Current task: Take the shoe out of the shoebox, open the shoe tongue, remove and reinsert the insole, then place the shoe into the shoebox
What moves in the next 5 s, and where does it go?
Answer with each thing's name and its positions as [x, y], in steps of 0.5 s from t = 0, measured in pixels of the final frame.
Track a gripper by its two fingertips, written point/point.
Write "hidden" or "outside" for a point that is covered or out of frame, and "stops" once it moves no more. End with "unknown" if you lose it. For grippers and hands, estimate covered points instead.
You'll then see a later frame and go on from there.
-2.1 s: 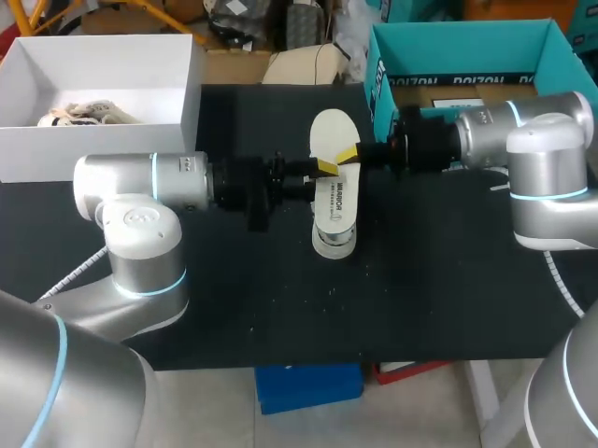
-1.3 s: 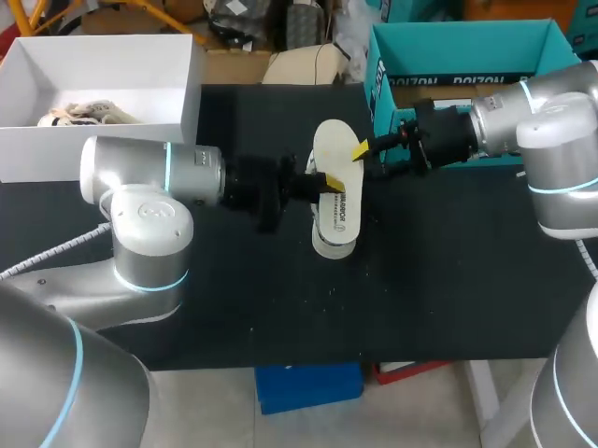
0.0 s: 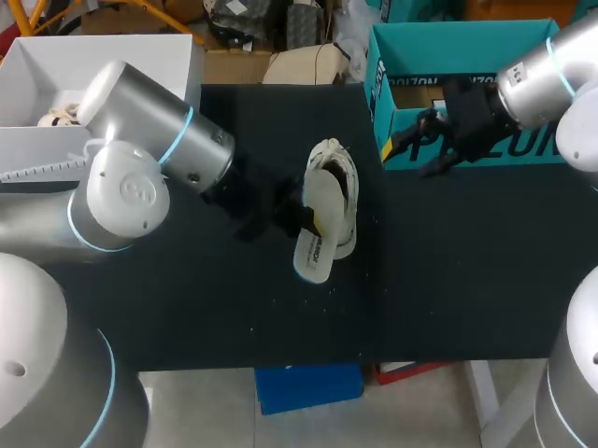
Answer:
white insole: [320, 226] [306, 240] [292, 254] [278, 269] stops
robot's left gripper: [322, 234]/[320, 236] [318, 242]/[317, 244] [291, 267]/[289, 269] [281, 276]/[280, 278] stops
robot's right gripper: [383, 157]/[414, 174] [366, 164]/[395, 168] [366, 167]/[394, 169] [344, 174]/[372, 152] [341, 198]/[361, 158] [323, 206]/[335, 175] [317, 206]/[325, 187] [317, 211]/[326, 192] [317, 212]/[325, 195] [323, 210]/[331, 194] [327, 202]/[336, 186]

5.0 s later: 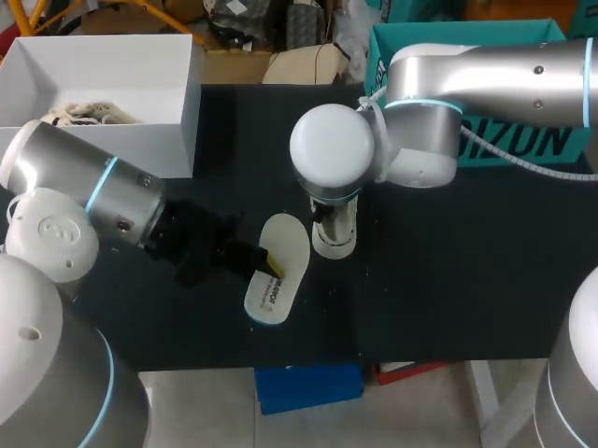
white and black sneaker: [332, 198] [332, 198] [332, 198] [332, 196] [327, 193] [323, 191] [321, 190] stops
robot's right gripper: [327, 202]/[336, 186] [336, 194]/[343, 179] [337, 183]/[337, 182] [327, 161]/[327, 160] [315, 150]/[315, 150] [316, 143]/[316, 143] [317, 137]/[317, 136] [308, 136]/[308, 136] [301, 147]/[301, 146] [300, 150]/[300, 149] [317, 134]/[315, 106]

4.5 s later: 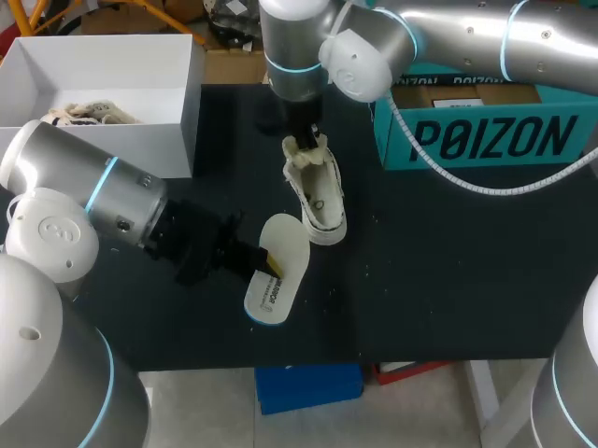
white insole: [278, 269] [278, 269] [278, 269] [278, 267] [278, 264] [294, 236] [312, 217] [319, 211] [321, 204] [323, 200] [323, 199]
robot's left gripper: [281, 276]/[280, 278] [281, 276]/[280, 278] [281, 276]/[280, 278] [281, 276]/[280, 278] [281, 273]/[280, 275] [297, 239]/[296, 241] [316, 225]/[314, 227] [325, 219]/[323, 220] [326, 205]/[324, 207] [337, 197]/[325, 206] [323, 214]/[314, 220]
robot's right gripper: [300, 150]/[300, 149] [317, 134]/[315, 106] [326, 137]/[333, 97] [357, 166]/[376, 128] [374, 185]/[398, 147] stops

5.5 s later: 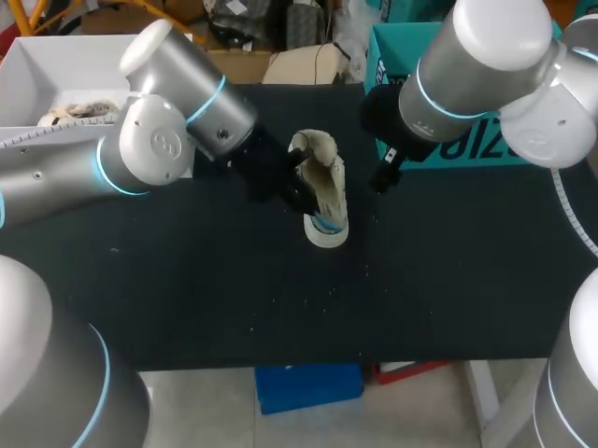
robot's left gripper: [320, 211]/[319, 212] [317, 200]/[316, 201] [321, 205]/[320, 205] [326, 219]/[315, 223] [324, 202]/[310, 206] [318, 174]/[318, 174] [281, 135]/[281, 135] [288, 129]/[288, 129] [312, 153]/[312, 153] [308, 166]/[308, 166] [300, 164]/[284, 170]

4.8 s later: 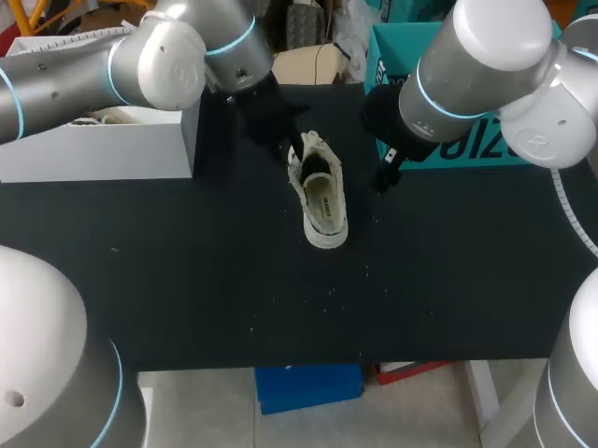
white insole: [320, 194] [320, 194] [320, 194] [320, 194] [314, 181] [278, 121] [211, 60] [201, 62] [198, 61] hidden hidden
white and black sneaker: [318, 189] [318, 189] [318, 189] [318, 189] [312, 176] [275, 112] [207, 58] [196, 59] [193, 58] [153, 52] [104, 44]
robot's left gripper: [301, 160]/[293, 163] [298, 175]/[282, 181] [306, 190]/[290, 196] [308, 195]/[292, 201] [304, 185]/[302, 186] [261, 118]/[259, 119] [195, 73]/[194, 74] [183, 72]/[182, 74] [183, 73]/[182, 74] [131, 51]/[130, 53] [98, 47]/[98, 49]

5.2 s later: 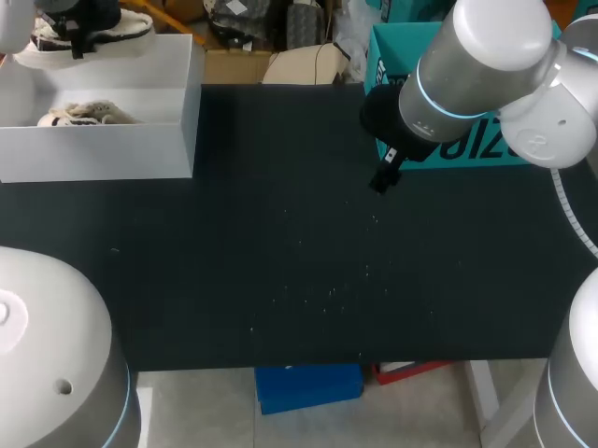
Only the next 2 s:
white and black sneaker: [84, 41] [86, 57] [96, 79] [102, 95] [103, 97]
robot's left gripper: [91, 48]/[91, 50] [89, 69]/[89, 71] [102, 89]/[101, 91] [112, 93]/[110, 104] [114, 43]/[107, 76]

